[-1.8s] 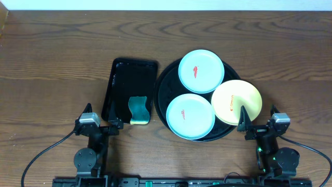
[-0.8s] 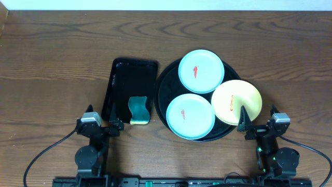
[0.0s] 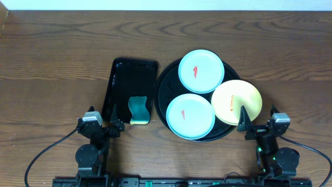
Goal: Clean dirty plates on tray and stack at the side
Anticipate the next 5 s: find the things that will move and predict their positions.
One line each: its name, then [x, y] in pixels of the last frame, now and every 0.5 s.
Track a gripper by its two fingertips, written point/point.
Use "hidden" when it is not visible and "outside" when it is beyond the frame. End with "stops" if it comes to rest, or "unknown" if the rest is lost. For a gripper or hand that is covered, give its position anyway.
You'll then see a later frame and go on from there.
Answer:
green and yellow sponge: [139, 110] [139, 110] [139, 110] [139, 110] [139, 110] [139, 110] [139, 110] [139, 110] [138, 107] [138, 98] [140, 95]
robot's left gripper: [93, 107]/[115, 105] [94, 107]/[116, 105] [98, 98]/[120, 99] [106, 85]/[127, 82] [125, 107]/[145, 104] [136, 108]/[146, 107] [135, 102]/[137, 102] [131, 108]/[144, 105] [139, 109]/[140, 109] [137, 91]/[139, 91] [140, 94]/[141, 94]
robot's right gripper: [243, 107]/[270, 106] [245, 106]/[272, 106] [242, 102]/[268, 97] [243, 71]/[268, 75] [228, 74]/[248, 78] [219, 78]/[237, 79] [220, 77]/[238, 79] [221, 77]/[240, 78] [217, 89]/[236, 90] [213, 113]/[223, 113] [206, 120]/[211, 120]

